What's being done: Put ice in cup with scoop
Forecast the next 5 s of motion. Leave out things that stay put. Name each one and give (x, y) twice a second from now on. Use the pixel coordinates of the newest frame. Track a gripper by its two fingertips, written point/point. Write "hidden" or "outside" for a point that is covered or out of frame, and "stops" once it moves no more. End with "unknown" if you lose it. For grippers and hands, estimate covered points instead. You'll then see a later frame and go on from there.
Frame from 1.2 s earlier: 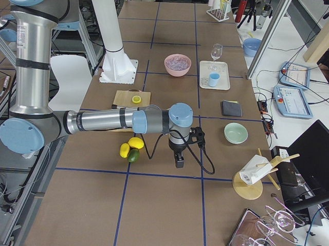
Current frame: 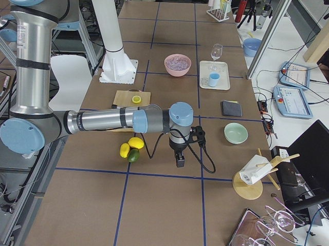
robot's left gripper: outside outside outside outside outside/(195, 2) (199, 12)/(191, 16) (191, 30)/(181, 31) (184, 46)/(174, 46) (181, 56)/(170, 57) (181, 59)/(170, 59) (181, 59)/(171, 60)
robot's right gripper: (176, 147)/(179, 164) (176, 146)/(179, 163) (178, 143)/(182, 160) (178, 142)/(182, 159) (178, 142)/(182, 159) (178, 142)/(182, 159) (178, 140)/(183, 157) (177, 139)/(183, 155) (177, 139)/(183, 155) (178, 136)/(183, 152) (176, 114)/(177, 128)

